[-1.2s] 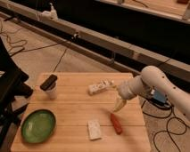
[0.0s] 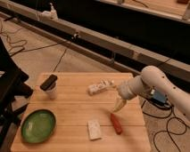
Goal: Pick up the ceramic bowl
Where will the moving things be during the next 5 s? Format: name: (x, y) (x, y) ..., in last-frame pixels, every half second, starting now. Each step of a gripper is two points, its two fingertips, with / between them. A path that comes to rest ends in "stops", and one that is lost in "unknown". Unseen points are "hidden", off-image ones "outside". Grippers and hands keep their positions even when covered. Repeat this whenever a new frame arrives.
robot's right gripper: (112, 110)/(108, 90) (112, 110)/(108, 90) (112, 109)/(108, 89) (96, 108)/(89, 88) (77, 107)/(71, 88) (70, 108)/(65, 88) (70, 108)/(64, 89) (60, 113)/(54, 94) (50, 120)/(42, 102) (45, 125)/(36, 108) (46, 124)/(36, 107)

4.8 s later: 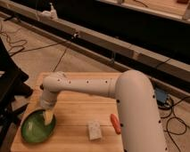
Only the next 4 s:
green ceramic bowl: (38, 126) (38, 126) (38, 126) (40, 127) (42, 127) (46, 127) (50, 123) (54, 117) (53, 112)
robot's right gripper: (46, 124)/(36, 107) (46, 124)/(36, 107) (43, 126)/(33, 110) (39, 125)/(33, 117) (37, 121)/(36, 120) (38, 116)/(38, 115) (46, 108)/(45, 107) (50, 101)/(50, 100) (50, 97)/(49, 96)

